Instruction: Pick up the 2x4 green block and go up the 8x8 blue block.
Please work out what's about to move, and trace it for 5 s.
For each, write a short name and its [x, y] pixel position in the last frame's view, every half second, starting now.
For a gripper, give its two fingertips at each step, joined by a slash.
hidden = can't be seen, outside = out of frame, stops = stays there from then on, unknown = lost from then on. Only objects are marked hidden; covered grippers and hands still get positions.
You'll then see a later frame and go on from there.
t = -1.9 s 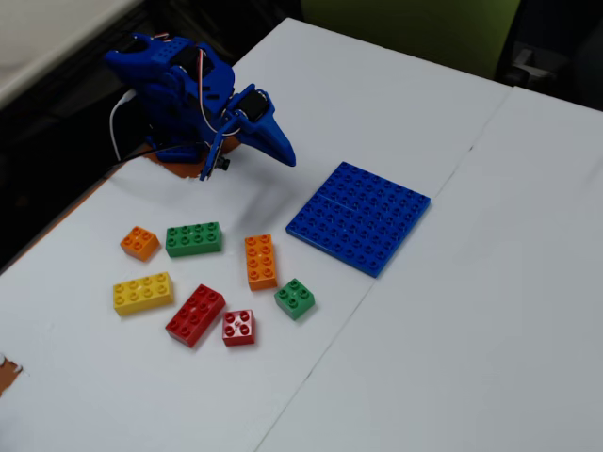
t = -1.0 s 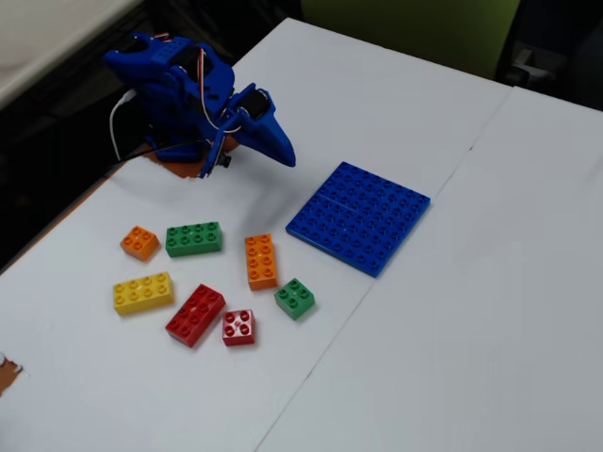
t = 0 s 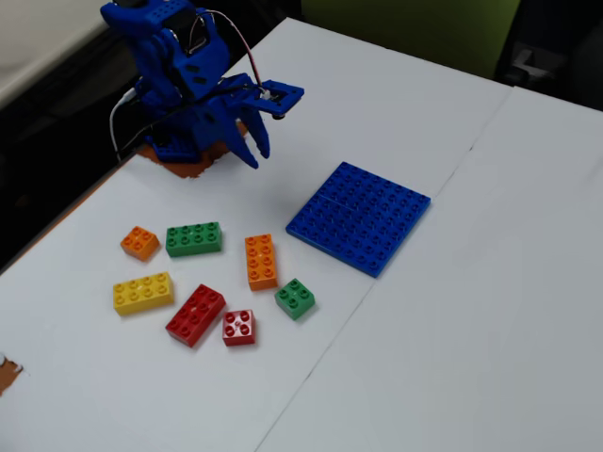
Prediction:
green 2x4 block: [193, 239] [193, 239] [193, 239] [193, 239] [209, 221] [267, 176] [337, 158] [361, 164] stops
gripper: [257, 169]/[266, 160] [196, 210]/[198, 188] [187, 248]/[194, 217] [185, 259]/[193, 228] [200, 254]/[202, 238] [257, 181]/[271, 168] [329, 163]/[346, 149] [345, 178]/[358, 164] stops

